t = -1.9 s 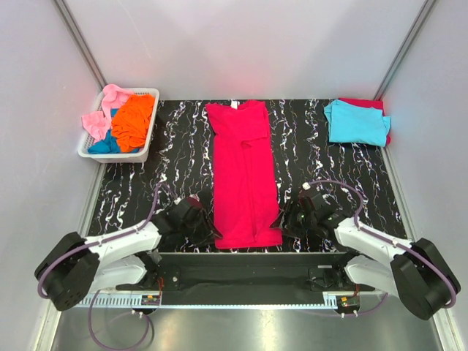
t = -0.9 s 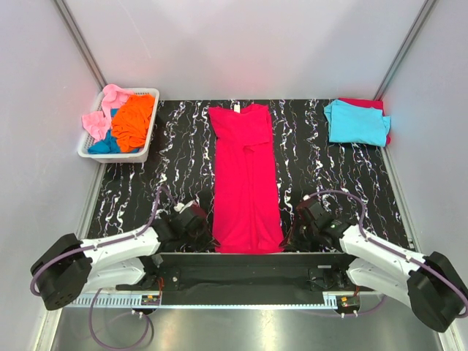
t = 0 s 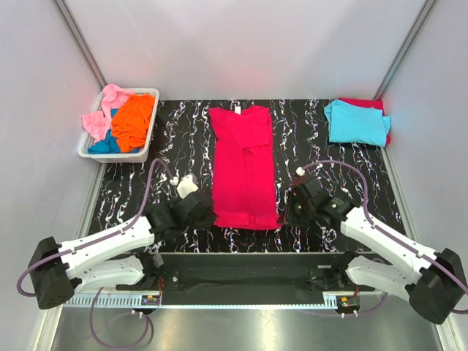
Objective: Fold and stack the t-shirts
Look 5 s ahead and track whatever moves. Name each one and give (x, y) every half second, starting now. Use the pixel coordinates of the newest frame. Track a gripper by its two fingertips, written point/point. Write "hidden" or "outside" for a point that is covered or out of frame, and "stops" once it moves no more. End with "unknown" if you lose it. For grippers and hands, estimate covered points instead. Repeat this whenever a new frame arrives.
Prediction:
crimson t-shirt: (244, 168) (242, 160) (241, 155) (241, 151) stops
left gripper: (217, 216)/(214, 222) (217, 196)/(214, 201) (221, 169)/(219, 174) (221, 153)/(216, 158) (219, 147)/(211, 153) (215, 151)/(207, 156) (219, 159)/(211, 164) (222, 152)/(214, 156) (221, 143)/(213, 148) (216, 161)/(207, 167) (217, 178)/(206, 187)
right gripper: (279, 219)/(282, 223) (274, 193)/(277, 197) (268, 163)/(272, 166) (265, 148)/(272, 151) (265, 142)/(273, 147) (272, 150)/(279, 155) (262, 157)/(270, 161) (254, 152)/(263, 155) (260, 138)/(268, 141) (275, 157)/(283, 162) (272, 183)/(282, 187)

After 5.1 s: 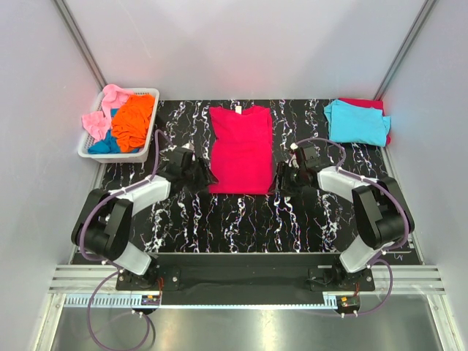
crimson t-shirt: (241, 151) (241, 151) (241, 151) (242, 157) (245, 168) (244, 177) (244, 171) (244, 165) (245, 159) (245, 154) (245, 154)
left gripper: (218, 181)/(207, 192) (217, 186)/(208, 193) (217, 185)/(209, 192) (215, 192)/(209, 198) (214, 204)/(210, 208) (213, 206)/(210, 210) (213, 186)/(209, 190) (218, 159)/(215, 163) (222, 139)/(216, 143) (223, 132)/(215, 138) (220, 133)/(213, 140)
right gripper: (269, 190)/(280, 194) (265, 187)/(276, 192) (264, 186)/(275, 191) (267, 195)/(275, 199) (272, 210)/(276, 213) (275, 211)/(279, 214) (277, 191)/(281, 194) (276, 162)/(280, 166) (272, 140)/(278, 143) (269, 135)/(276, 138) (268, 135)/(276, 139)

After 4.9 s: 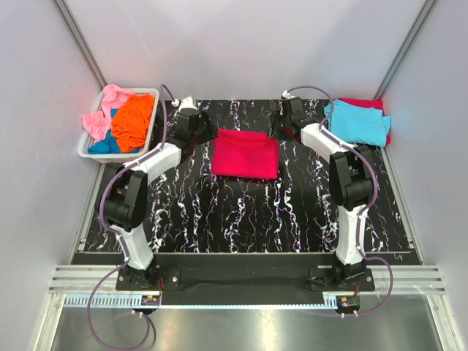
crimson t-shirt: (245, 154) (245, 154) (246, 153) (246, 152) (247, 151) (247, 151) (246, 151) (238, 153) (237, 155) (265, 140) (323, 111)
left gripper: (218, 133)/(211, 140) (236, 136)/(225, 140) (235, 136)/(225, 140) (228, 136)/(218, 141) (221, 137)/(212, 142) (214, 137)/(206, 143) (209, 151)/(200, 157) (202, 154)/(193, 160) (198, 157)/(190, 164) (195, 164)/(187, 170) (195, 165)/(186, 171)
right gripper: (269, 135)/(276, 139) (262, 137)/(272, 140) (262, 138)/(272, 141) (263, 139)/(273, 142) (263, 141)/(273, 144) (263, 142)/(274, 145) (266, 142)/(277, 145) (262, 153)/(274, 155) (262, 155)/(273, 156) (287, 132)/(292, 135) (331, 102)/(335, 105)

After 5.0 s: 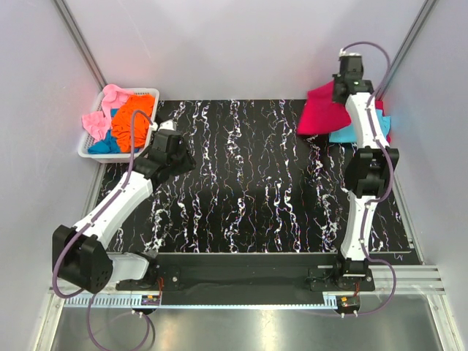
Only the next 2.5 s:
crimson t-shirt: (327, 109) (347, 116) (355, 121) (363, 123) (363, 124) (369, 127)
left gripper: (195, 165)/(186, 171) (197, 169)/(188, 174) (198, 170)/(189, 175) (198, 169)/(189, 175) (200, 168)/(191, 174) (205, 165)/(196, 170)
right gripper: (334, 100)/(339, 102) (363, 107)/(366, 109) (370, 109)/(374, 111) (377, 110)/(381, 113) (366, 115)/(373, 119) (317, 121)/(326, 126)

